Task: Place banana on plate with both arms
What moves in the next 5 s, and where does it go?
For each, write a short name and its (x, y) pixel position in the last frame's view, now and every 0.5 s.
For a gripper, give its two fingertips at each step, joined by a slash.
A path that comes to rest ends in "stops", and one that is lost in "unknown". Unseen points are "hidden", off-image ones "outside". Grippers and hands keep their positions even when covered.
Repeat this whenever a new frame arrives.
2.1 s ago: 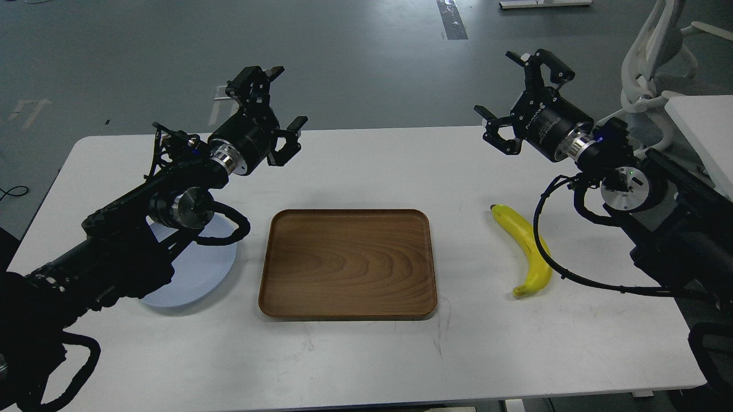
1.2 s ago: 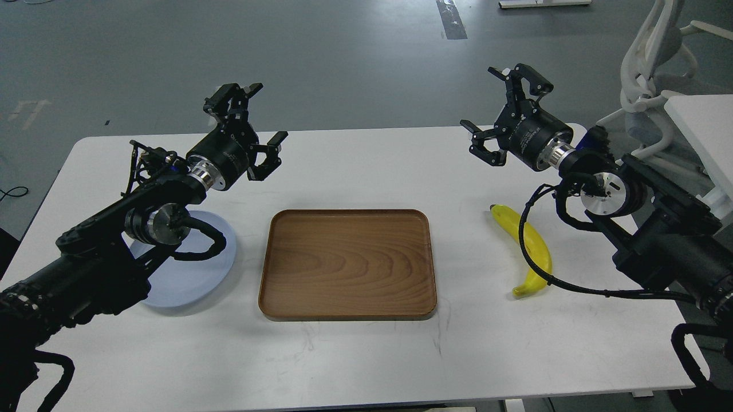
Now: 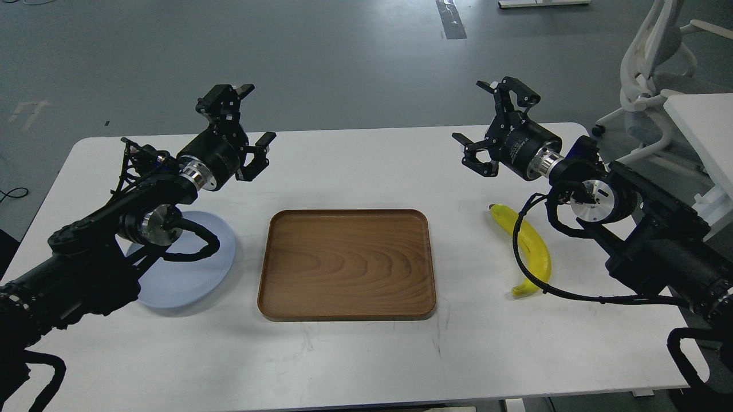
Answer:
light blue plate: (180, 260) (180, 260) (180, 260) (180, 260) (180, 260) (180, 260) (180, 260) (180, 260) (181, 259) (211, 243) (303, 209)
robot's left gripper: (247, 83)/(269, 127) (257, 80)/(267, 122) (264, 92)/(281, 135) (242, 77)/(221, 101) (189, 172)/(152, 176) (154, 201)/(115, 205) (160, 232)/(122, 236) (151, 249)/(130, 251) (135, 248)/(135, 248) (143, 225)/(143, 225) (261, 185)/(261, 185)
robot's right gripper: (480, 84)/(456, 131) (477, 84)/(454, 131) (477, 85)/(454, 132) (478, 86)/(455, 133) (478, 90)/(455, 137) (481, 91)/(458, 137) (482, 91)/(459, 138) (482, 92)/(459, 138) (483, 91)/(460, 137) (485, 84)/(461, 130) (497, 54)/(468, 102)

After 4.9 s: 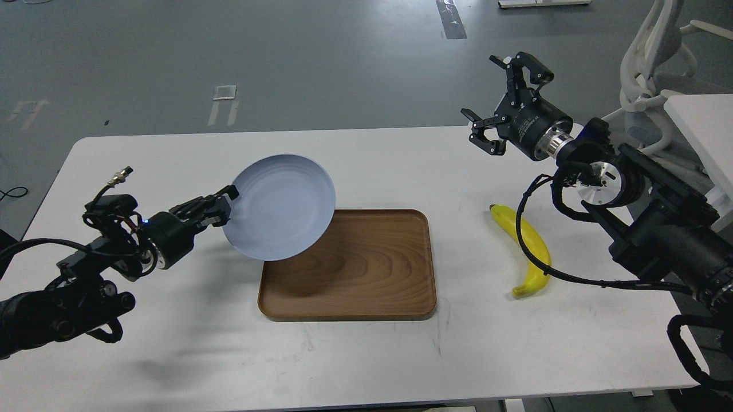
light blue plate: (278, 207) (334, 230) (358, 259) (362, 264) stops
yellow banana: (528, 248) (528, 248) (528, 248) (528, 248) (528, 248) (528, 248) (484, 217) (414, 233) (389, 251) (379, 260) (379, 260)
robot's left gripper: (242, 186)/(242, 186) (321, 220)/(321, 220) (332, 228)/(315, 222) (317, 124)/(289, 135) (239, 37)/(262, 85) (230, 49)/(256, 95) (225, 51)/(251, 98) (224, 51)/(250, 98) (216, 50)/(242, 96) (221, 47)/(248, 93) (214, 67)/(246, 110)
robot's right gripper: (495, 57)/(466, 105) (511, 48)/(481, 97) (512, 49)/(482, 98) (518, 62)/(501, 111) (523, 204)/(560, 207) (526, 240)/(540, 239) (497, 214)/(497, 214) (401, 220)/(401, 220) (378, 245)/(397, 229) (364, 221)/(397, 206) (467, 39)/(453, 93)

